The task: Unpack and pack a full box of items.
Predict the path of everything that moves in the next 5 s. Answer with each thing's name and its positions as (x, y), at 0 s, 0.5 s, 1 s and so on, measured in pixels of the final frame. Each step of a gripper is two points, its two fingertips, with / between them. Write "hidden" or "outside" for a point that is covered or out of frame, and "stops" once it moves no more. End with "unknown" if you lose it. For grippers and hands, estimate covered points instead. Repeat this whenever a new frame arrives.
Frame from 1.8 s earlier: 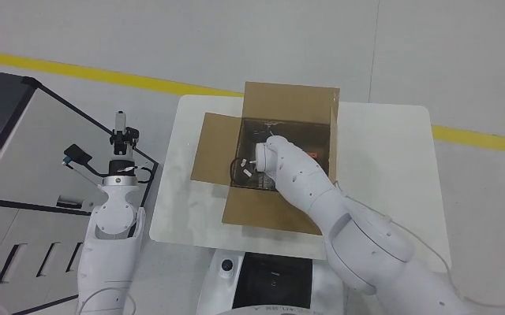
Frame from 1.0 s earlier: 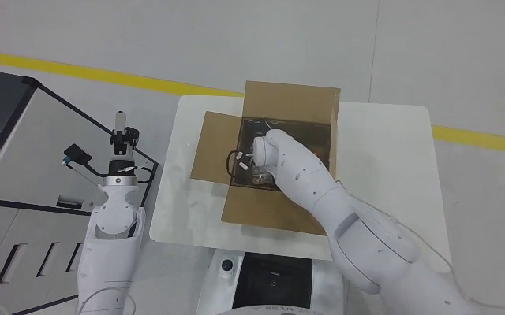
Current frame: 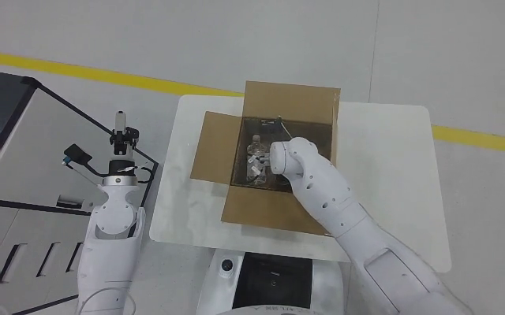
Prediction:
clear plastic water bottle: (256, 160) (257, 160) (259, 161) (263, 162) (264, 163) (264, 162) (264, 162) (264, 158) (263, 154) (259, 149) (263, 145)
robot's right gripper: (266, 159)/(269, 159) (245, 160)/(283, 158) (248, 163)/(286, 162) (248, 161)/(287, 160) (255, 162)/(273, 160) (252, 165)/(277, 163) (255, 166)/(277, 165) (253, 163)/(274, 162) (250, 158)/(271, 158) (246, 152)/(267, 151) (244, 149)/(266, 148)

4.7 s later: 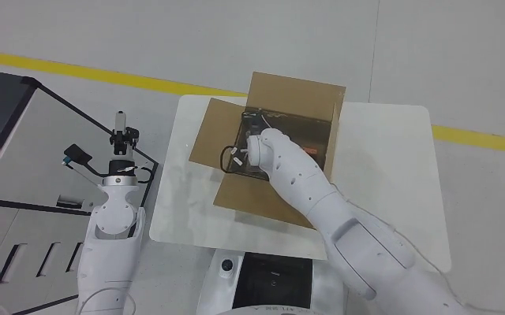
clear plastic water bottle: (257, 146) (268, 144) (288, 141) (323, 141) (347, 149) (359, 152) (388, 148) (428, 146) (441, 140) (422, 141) (411, 147)
robot's right gripper: (243, 149)/(264, 148) (251, 151)/(274, 150) (267, 148)/(293, 148) (303, 141)/(332, 145) (337, 151)/(366, 161) (337, 153)/(366, 163) (359, 142)/(389, 153) (401, 135)/(433, 138) (410, 141)/(443, 141) (395, 137)/(423, 135) (392, 141)/(420, 140)

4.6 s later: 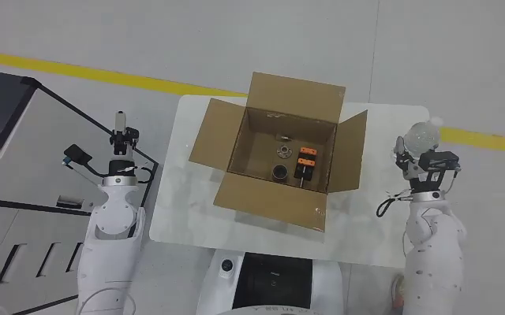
clear plastic water bottle: (419, 141) (409, 148) (400, 155) (394, 159) stops
robot's right gripper: (395, 137)/(424, 135) (388, 144)/(416, 143) (381, 150)/(406, 149) (375, 156)/(400, 155) (371, 161)/(406, 160) (399, 162)/(448, 160) (475, 122)/outside (378, 17)/outside (303, 129)/(333, 95) (330, 158)/(357, 122) (324, 177)/(346, 143)

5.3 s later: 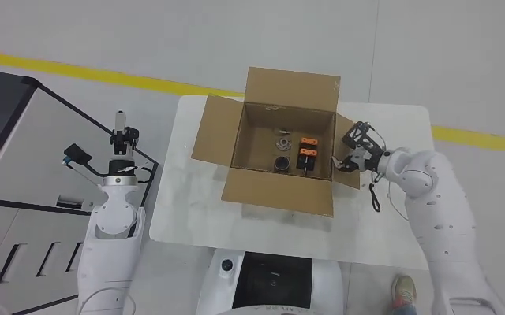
cardboard box: (282, 143) (282, 142) (282, 142) (282, 143) (286, 151) (290, 153) (292, 152) (289, 161) stops
dark metal cylinder: (282, 165) (281, 164) (281, 164) (282, 165) (288, 173) (292, 176) (292, 175) (290, 183) stops
robot's right gripper: (323, 166)/(348, 139) (327, 152)/(352, 134) (318, 151)/(344, 146) (312, 155)/(338, 147) (323, 151)/(328, 149) (333, 149)/(339, 148) (334, 156)/(340, 156) (328, 164)/(344, 163) (345, 145)/(374, 131) (322, 155)/(347, 120) (293, 167)/(311, 123)

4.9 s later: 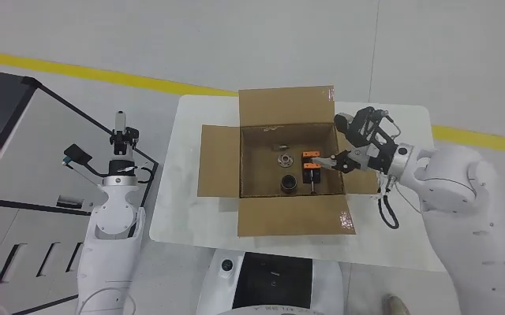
dark metal cylinder: (289, 183) (289, 183) (289, 183) (289, 183) (289, 183) (289, 183) (289, 183) (286, 173) (283, 162) (330, 165) (449, 213)
robot's right gripper: (310, 164)/(335, 118) (275, 174)/(283, 157) (282, 182)/(299, 153) (293, 181)/(302, 168) (294, 180)/(302, 168) (287, 175)/(295, 161) (285, 184)/(292, 172) (286, 184)/(292, 175) (283, 170)/(283, 169) (337, 160)/(338, 160) (456, 212)/(458, 212)

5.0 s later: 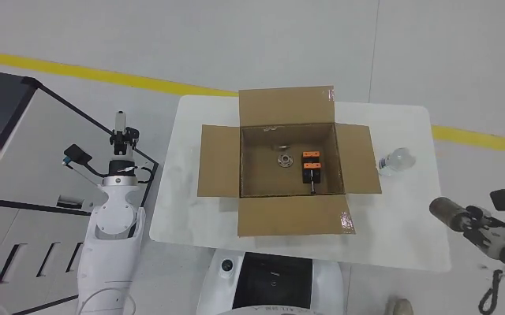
dark metal cylinder: (449, 213) (452, 209) (448, 210) (443, 211) (427, 209) (408, 199) (396, 199) stops
robot's right gripper: (456, 212)/(458, 212) (459, 208)/(460, 208) (459, 208)/(460, 208) (459, 207)/(460, 207) (432, 211)/(433, 211) (415, 197)/(416, 197) (399, 201)/(399, 201) (397, 202)/(398, 202) (395, 201)/(401, 201) (399, 195)/(412, 196) (427, 175)/(444, 172)

